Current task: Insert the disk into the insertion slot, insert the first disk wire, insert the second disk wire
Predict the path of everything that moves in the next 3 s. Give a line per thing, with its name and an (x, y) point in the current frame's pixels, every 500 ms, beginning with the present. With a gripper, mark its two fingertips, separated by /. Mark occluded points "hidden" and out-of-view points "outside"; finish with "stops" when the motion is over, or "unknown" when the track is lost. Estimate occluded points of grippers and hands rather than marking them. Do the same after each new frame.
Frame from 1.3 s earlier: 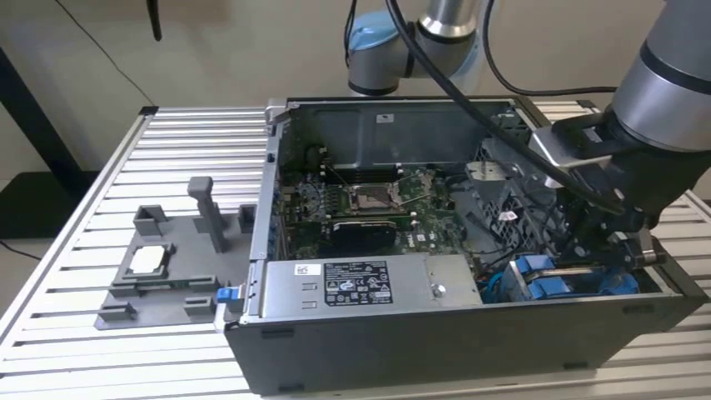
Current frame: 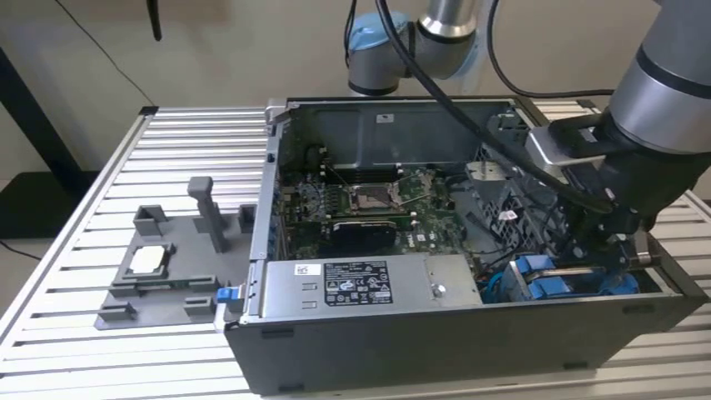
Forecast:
gripper: (566, 253)/(568, 257) (565, 254)/(568, 259) (564, 246)/(572, 262) (567, 241)/(576, 257) (570, 236)/(579, 252) (574, 234)/(583, 250) (581, 231)/(589, 247)

